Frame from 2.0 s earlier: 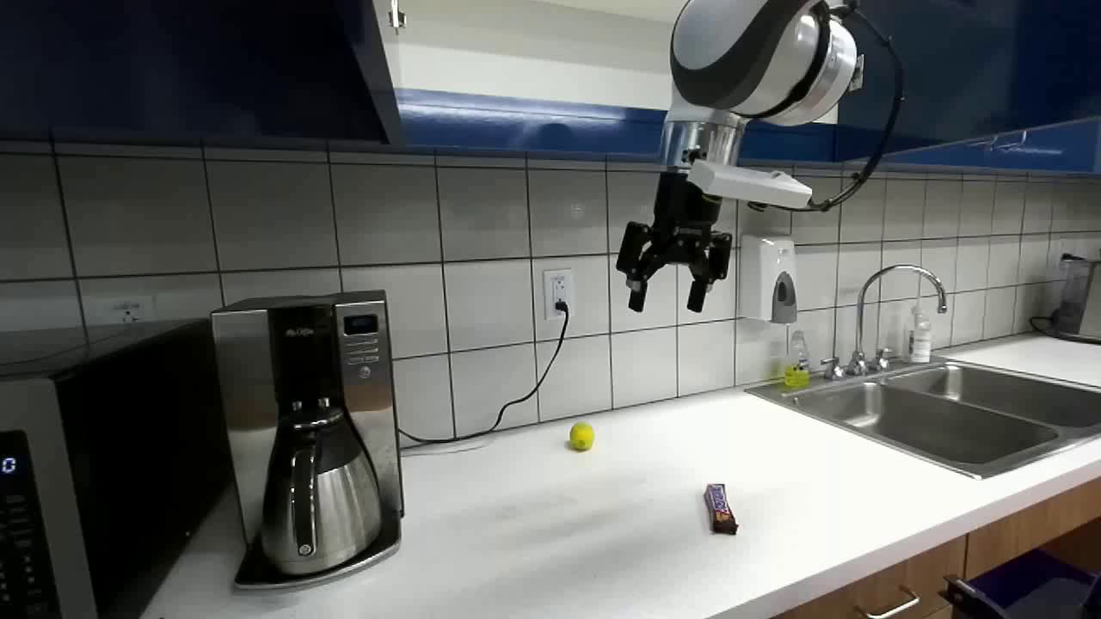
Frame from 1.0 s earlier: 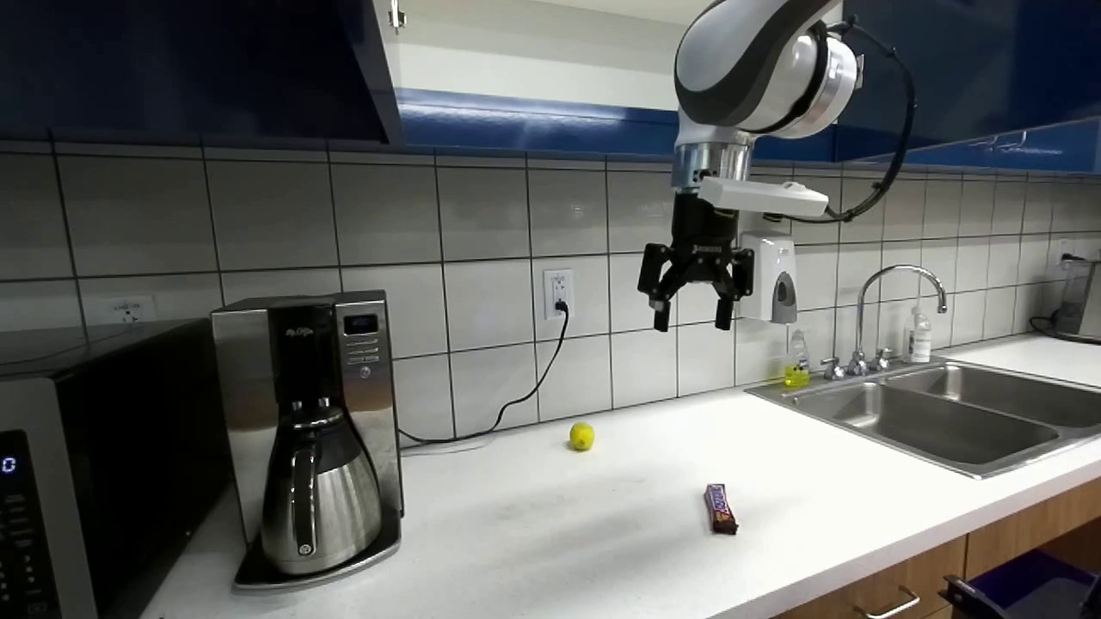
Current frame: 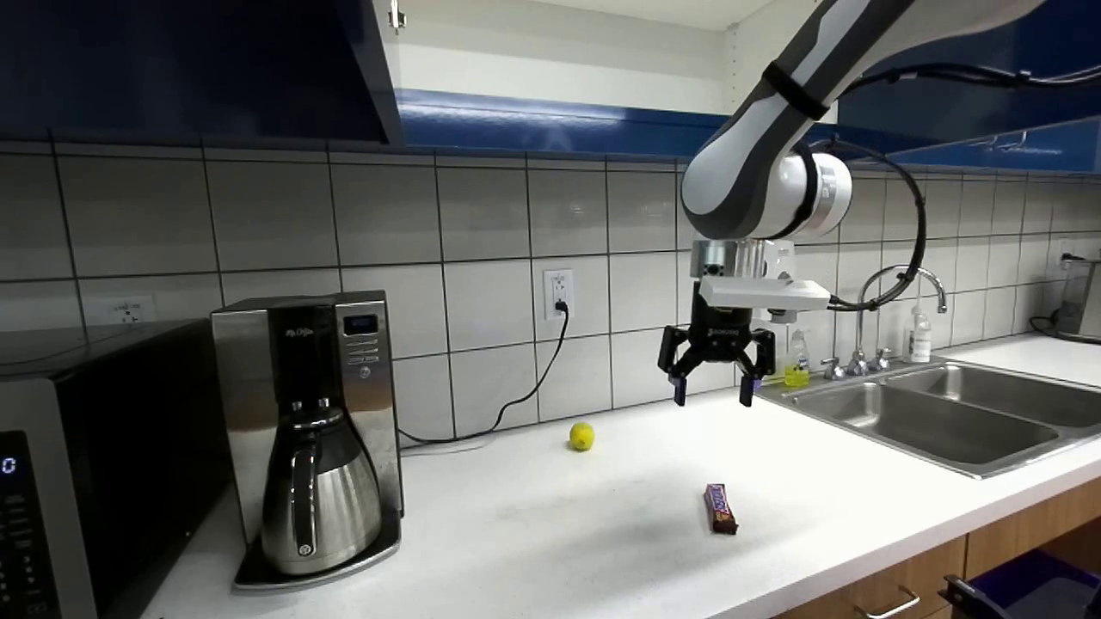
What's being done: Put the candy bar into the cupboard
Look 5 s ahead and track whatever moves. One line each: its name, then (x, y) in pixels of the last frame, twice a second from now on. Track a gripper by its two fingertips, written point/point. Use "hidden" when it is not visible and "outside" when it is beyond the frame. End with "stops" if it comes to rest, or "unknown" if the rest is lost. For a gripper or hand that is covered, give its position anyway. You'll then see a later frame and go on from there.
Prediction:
brown candy bar: (719, 509) (719, 509) (719, 509) (719, 509) (719, 509) (719, 509) (719, 509) (714, 508) (706, 504) (698, 495) (686, 471)
gripper: (741, 404)/(683, 405) (742, 438)/(685, 437) (745, 468)/(689, 467) (744, 486)/(689, 484) (746, 502)/(690, 500) (747, 506)/(691, 502) (744, 505)/(688, 501) (731, 507)/(685, 504) (717, 509)/(700, 508) (707, 501)/(691, 500) (692, 469)/(677, 469)

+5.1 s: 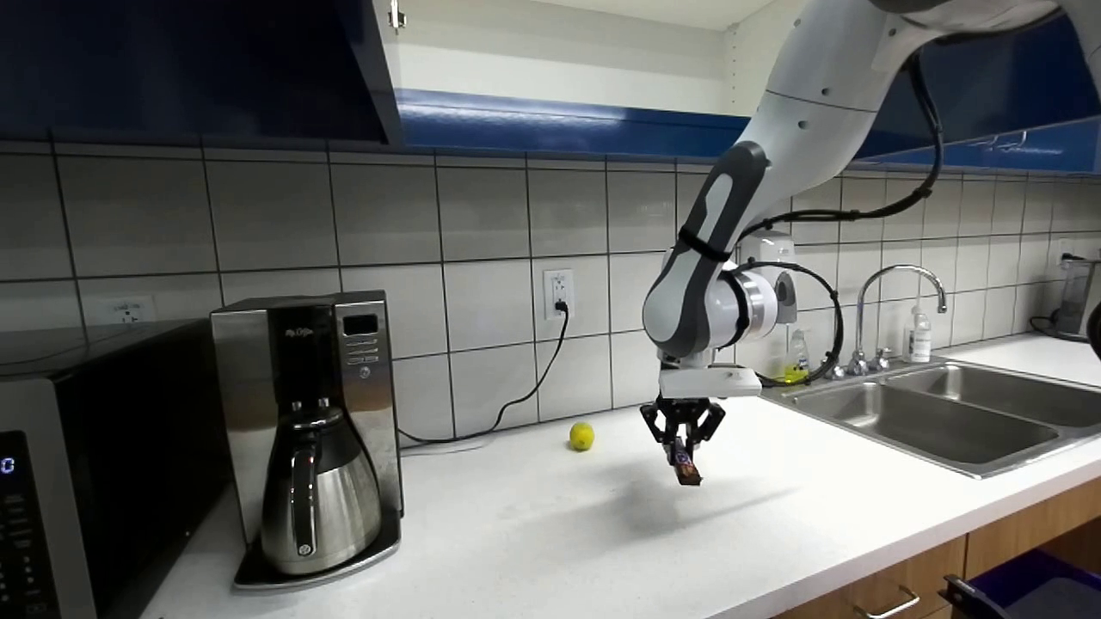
brown candy bar: (683, 463) (681, 454) (702, 437) (705, 351) (698, 224) (691, 118) (676, 78) (658, 54) (639, 60) (627, 80) (618, 94)
gripper: (687, 463)/(673, 464) (682, 452)/(668, 455) (701, 433)/(687, 437) (704, 352)/(690, 355) (698, 223)/(683, 224) (693, 114)/(677, 113) (686, 51)/(671, 49) (665, 42)/(650, 41) (641, 62)/(627, 62) (630, 80)/(616, 80) (621, 94)/(608, 93)

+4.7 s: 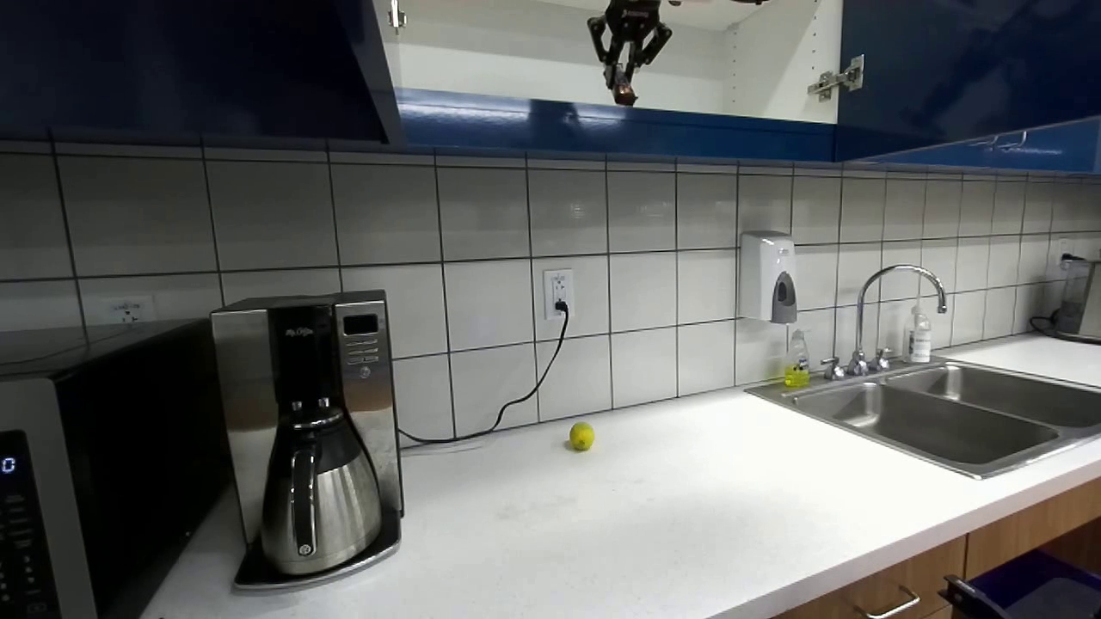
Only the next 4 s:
gripper: (625, 87)/(611, 87) (618, 98)/(604, 98) (623, 107)/(595, 106) (636, 100)/(590, 98) (638, 84)/(591, 81) (653, 66)/(602, 60) (678, 72)/(624, 65) (691, 153)/(644, 155) (717, 239)/(673, 245)

